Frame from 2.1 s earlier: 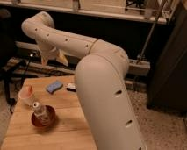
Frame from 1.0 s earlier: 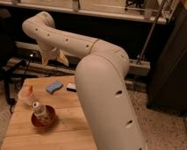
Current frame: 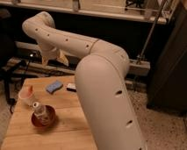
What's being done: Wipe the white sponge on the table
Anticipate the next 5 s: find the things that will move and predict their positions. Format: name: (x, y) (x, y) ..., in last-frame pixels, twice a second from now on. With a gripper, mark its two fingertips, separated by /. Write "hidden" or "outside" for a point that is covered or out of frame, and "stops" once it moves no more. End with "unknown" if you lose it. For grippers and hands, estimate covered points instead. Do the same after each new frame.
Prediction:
blue sponge: (54, 87) (54, 87) (54, 87) (54, 87) (54, 87) (54, 87) (54, 87) (54, 87) (51, 88) (47, 89) (47, 89)
robot's right gripper: (66, 66)/(44, 69) (65, 65)/(44, 68) (60, 66)/(40, 68) (61, 75)/(42, 77) (63, 79)/(45, 81) (64, 82)/(47, 83) (63, 84)/(46, 85) (63, 85)/(46, 87) (59, 86)/(48, 87) (55, 87)/(53, 87) (54, 86)/(53, 86)

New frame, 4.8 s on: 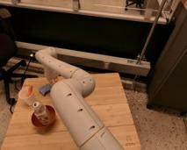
robot's right gripper: (54, 87)/(53, 87) (57, 84)/(56, 84) (60, 81)/(50, 83) (58, 78)/(40, 83) (54, 79)/(36, 85) (57, 82)/(39, 85) (57, 86)/(40, 85) (57, 85)/(41, 84) (53, 85)/(38, 82) (52, 89)/(38, 83) (54, 88)/(38, 82)

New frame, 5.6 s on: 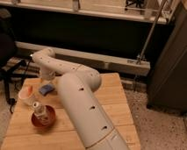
blue sponge: (47, 89) (47, 89) (46, 90) (47, 90) (48, 90) (54, 89) (61, 90) (67, 95) (66, 103) hidden hidden
robot's right gripper: (56, 89)/(41, 84) (57, 90)/(42, 84) (55, 90)/(42, 86) (50, 90)/(45, 89) (51, 90)/(46, 88) (58, 89)/(53, 88) (67, 90)/(63, 89) (77, 94)/(72, 93) (70, 104)/(65, 104) (58, 104)/(53, 105) (55, 98)/(49, 98)

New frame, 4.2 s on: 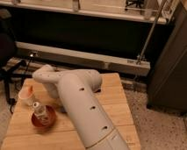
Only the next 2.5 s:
blue sponge: (64, 107) hidden hidden (47, 88) (48, 87) (52, 86)
robot's right gripper: (65, 106)/(60, 108) (56, 101)/(50, 102) (54, 97)/(49, 97) (48, 90)/(42, 90) (49, 86)/(43, 86) (52, 86)/(47, 86)

